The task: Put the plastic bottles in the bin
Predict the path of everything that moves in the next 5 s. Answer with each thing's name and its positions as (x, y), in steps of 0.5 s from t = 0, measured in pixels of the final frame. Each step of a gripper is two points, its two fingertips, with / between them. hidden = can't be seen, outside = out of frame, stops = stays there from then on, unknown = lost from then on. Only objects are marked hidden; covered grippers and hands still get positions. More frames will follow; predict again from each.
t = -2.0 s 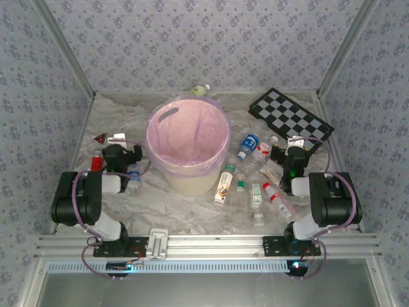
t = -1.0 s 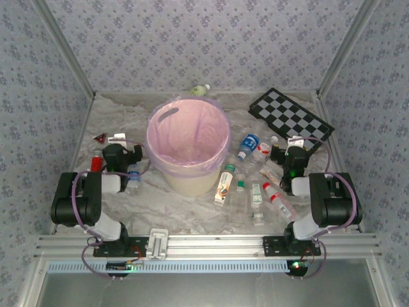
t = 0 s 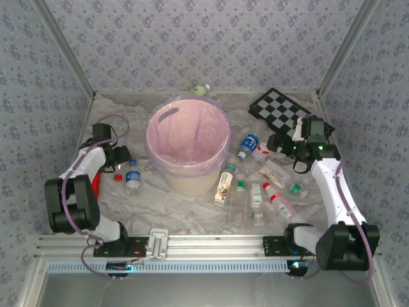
clear bottle with red label and red cap: (119, 153) (115, 151) (112, 133) (117, 96) (179, 114) (193, 127) (196, 136) (199, 146) stops
robot's left gripper: (107, 166)/(125, 158) (117, 161)/(130, 156) (112, 144)/(124, 139) (108, 108)/(122, 105) (181, 120)/(193, 126) (183, 139)/(195, 145) (184, 137)/(199, 144) (179, 128)/(198, 135) (112, 142)/(133, 136) (124, 175)/(144, 166) (132, 176)/(147, 170)
robot's right gripper: (272, 143)/(293, 151) (251, 137)/(263, 141) (228, 140)/(237, 140) (238, 132)/(246, 133) (246, 130)/(255, 132) (251, 133)/(261, 135) (253, 135)/(263, 137) (253, 136)/(263, 138) (253, 137)/(265, 140) (254, 139)/(268, 144) (252, 141)/(265, 146)

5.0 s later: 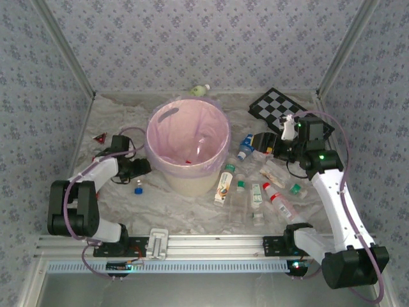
cream bin with pink liner: (189, 145) (189, 145) (189, 145) (189, 145) (187, 143) (186, 140) (186, 139) (186, 139) (178, 140) (163, 141) (147, 143)
clear bottle with red label and red cap: (199, 146) (199, 146) (199, 146) (199, 146) hidden hidden (192, 139) (192, 139) (186, 140) (174, 143) (161, 145)
small water bottle with blue label and blue cap: (139, 175) (131, 157) (128, 120) (175, 122) hidden hidden hidden hidden hidden hidden hidden
robot's left gripper: (133, 175)/(147, 170) (124, 155)/(136, 151) (115, 116)/(127, 113) (181, 114)/(190, 116) (196, 142)/(203, 145) (196, 154)/(211, 160) (186, 133)/(208, 143) (135, 114)/(159, 117) (149, 122)/(153, 123) (122, 127)/(123, 127) (106, 134)/(108, 134)
robot's right gripper: (252, 141)/(265, 146) (257, 142)/(270, 148) (258, 143)/(272, 149) (259, 143)/(273, 150) (261, 146)/(275, 152) (265, 147)/(280, 154) (267, 150)/(283, 158) (267, 150)/(282, 158) (265, 150)/(281, 157) (243, 133)/(260, 139) (204, 111)/(220, 115)

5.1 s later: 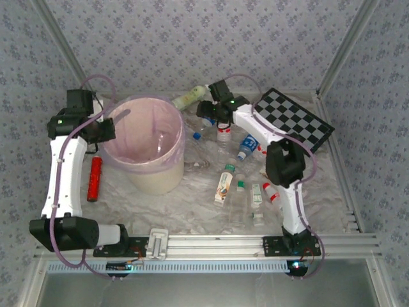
cream bin with pink liner: (145, 143) (146, 143) (151, 145) (171, 148) (192, 148) (199, 147) stops
clear bottle with red label and red cap: (160, 146) (160, 146) (166, 148) (185, 151) (206, 152) (212, 152) stops
Pepsi bottle: (209, 121) (209, 121) (214, 118) (236, 90) (213, 108) (203, 136) (200, 146) (199, 151) stops
clear bottle with green band and peeling label: (282, 178) (282, 178) (282, 178) (282, 178) (283, 178) (288, 181) stops
bottle with orange-white label and green band: (224, 183) (224, 183) (224, 183) (224, 183) (230, 185) (235, 187) stops
clear bottle with red label and white cap: (224, 136) (232, 138) (233, 138) (233, 138) (233, 138) hidden hidden hidden hidden hidden (235, 135)
robot's left gripper: (107, 133)/(109, 133) (109, 132)/(111, 132) (117, 131)/(118, 131) (140, 127)/(141, 127) (165, 122)/(166, 122) (171, 121)/(172, 121) (169, 122)/(171, 122) (170, 119)/(174, 120) (162, 98)/(184, 104) (137, 78)/(160, 79) (159, 88)/(176, 87)
robot's right gripper: (202, 112)/(217, 116) (202, 120)/(218, 125) (206, 122)/(217, 125) (227, 99)/(238, 100) (210, 122)/(220, 119) (202, 150)/(212, 146) (196, 152)/(216, 144) (195, 153)/(207, 148) (193, 140)/(213, 132) (228, 115)/(252, 115) (269, 133)/(291, 142)

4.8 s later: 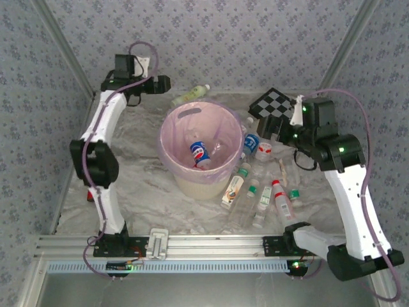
pale green tea bottle: (190, 97) (190, 97) (190, 97) (171, 113) (154, 134) (148, 151) (147, 151) (136, 136) (151, 123) (176, 123) (193, 116)
robot's left gripper: (149, 85)/(168, 83) (172, 92)/(187, 91) (174, 102)/(187, 102) (170, 108)/(179, 109) (143, 147)/(153, 146) (132, 146)/(151, 143) (141, 152)/(155, 150) (134, 143)/(144, 142) (140, 117)/(149, 120) (177, 124)/(183, 129) (176, 117)/(191, 129)
robot's right gripper: (261, 126)/(285, 132) (270, 138)/(291, 148) (269, 143)/(289, 154) (269, 144)/(289, 155) (267, 142)/(286, 152) (264, 143)/(282, 153) (265, 144)/(282, 153) (263, 132)/(279, 140) (210, 111)/(222, 107) (181, 103)/(195, 96) (195, 93)/(199, 91)

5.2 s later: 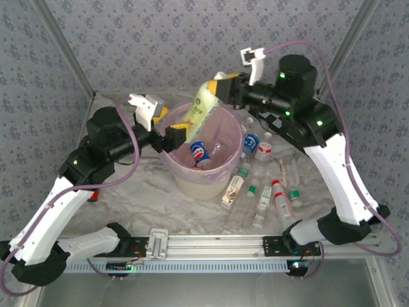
cream bin with pink liner: (201, 148) (201, 148) (201, 149) (200, 149) (199, 150) (200, 151) (195, 151) (186, 148) (171, 141) stops
clear bottle with red label and red cap: (211, 152) (211, 152) (211, 152) (211, 153) (212, 156) (210, 160) (203, 161) (195, 158) (182, 152) stops
Pepsi bottle: (199, 151) (199, 151) (199, 151) (198, 152) (200, 154) (213, 157) (215, 157) (207, 153) (191, 145) stops
pale green tea bottle: (200, 110) (207, 119) (212, 127) (204, 132) (195, 148) (194, 155) (187, 158) (175, 158) (160, 153) stops
robot's left gripper: (168, 111)/(188, 125) (156, 119)/(174, 121) (163, 127)/(173, 128) (164, 126)/(173, 126) (165, 125)/(173, 125) (164, 125)/(172, 126) (164, 125)/(170, 126) (159, 122)/(160, 123) (131, 122)/(132, 122) (134, 121)/(135, 121) (137, 119)/(139, 119)
robot's right gripper: (212, 83)/(217, 81) (218, 91)/(224, 87) (208, 108)/(214, 104) (194, 114)/(199, 109) (188, 129)/(192, 126) (185, 144)/(190, 142) (183, 139)/(199, 131) (237, 121)/(261, 117) (290, 149)/(304, 154) (280, 171)/(299, 177) (281, 170)/(295, 175)

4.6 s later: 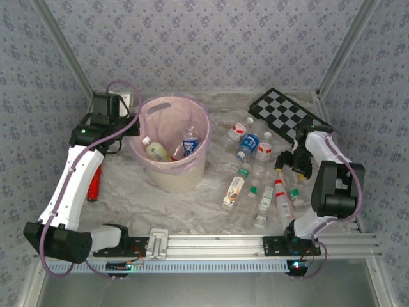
cream bin with pink liner: (170, 141) (171, 143) (173, 145) (186, 153) (191, 157) (192, 155) (192, 153) (192, 152) stops
clear bottle with red label and red cap: (180, 152) (182, 153) (184, 155) (195, 164) (199, 169) (199, 167) (199, 166) (198, 166) (196, 167) stops
Pepsi bottle: (190, 145) (192, 147) (195, 149) (207, 159) (211, 165) (213, 162) (215, 160) (216, 158) stops
pale green tea bottle: (158, 153) (160, 154) (163, 155) (174, 163) (178, 166) (178, 165) (178, 164) (177, 166) (175, 168) stops
clear bottle with green band and peeling label: (290, 182) (290, 174) (290, 165) (274, 135) (210, 129) (202, 139) (194, 148) (190, 160) (189, 164) stops
robot's left gripper: (135, 121)/(136, 121) (137, 119)/(139, 119) (140, 121)/(141, 121) (156, 125)/(157, 125) (161, 128)/(162, 128) (162, 128)/(163, 128) (161, 127)/(162, 127) (160, 126)/(161, 126) (158, 126)/(159, 126) (156, 125)/(157, 125) (157, 122)/(158, 123)
robot's right gripper: (280, 171)/(298, 177) (281, 170)/(295, 174) (286, 160)/(296, 163) (279, 123)/(287, 126) (208, 125)/(216, 123) (195, 146)/(203, 142) (189, 157)/(200, 153) (182, 149)/(202, 140) (227, 137)/(253, 131) (279, 208)/(297, 211) (274, 206)/(288, 209)

